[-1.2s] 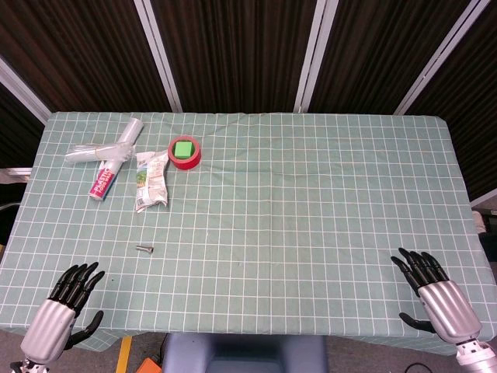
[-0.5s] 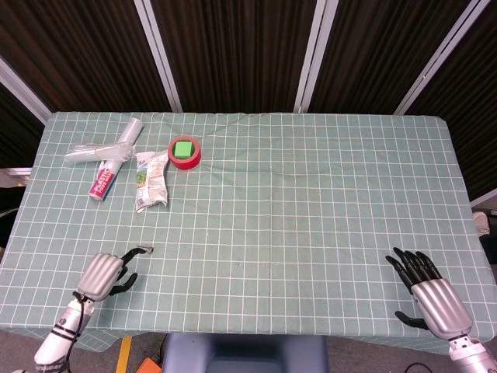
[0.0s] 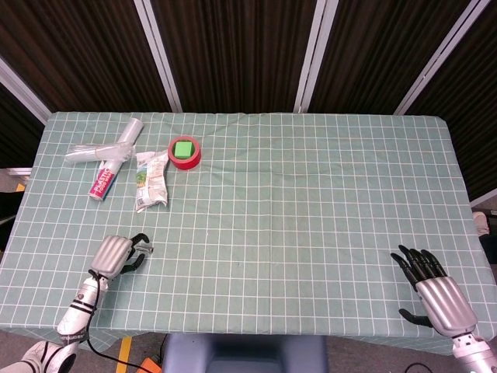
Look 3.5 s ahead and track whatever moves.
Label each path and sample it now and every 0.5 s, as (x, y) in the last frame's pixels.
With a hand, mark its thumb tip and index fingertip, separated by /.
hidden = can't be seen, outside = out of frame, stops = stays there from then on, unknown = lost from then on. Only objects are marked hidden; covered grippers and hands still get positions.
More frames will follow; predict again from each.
small metal bolt: (144, 249) (144, 249) (144, 249) (145, 249) (149, 251) (154, 252) (157, 254) (158, 254)
left robot hand: (143, 255)/(148, 241) (139, 253)/(142, 242) (137, 252)/(140, 244) (138, 252)/(140, 246) (141, 253)/(142, 247) (148, 254)/(149, 248) (150, 257)/(154, 242) (145, 259)/(153, 233)

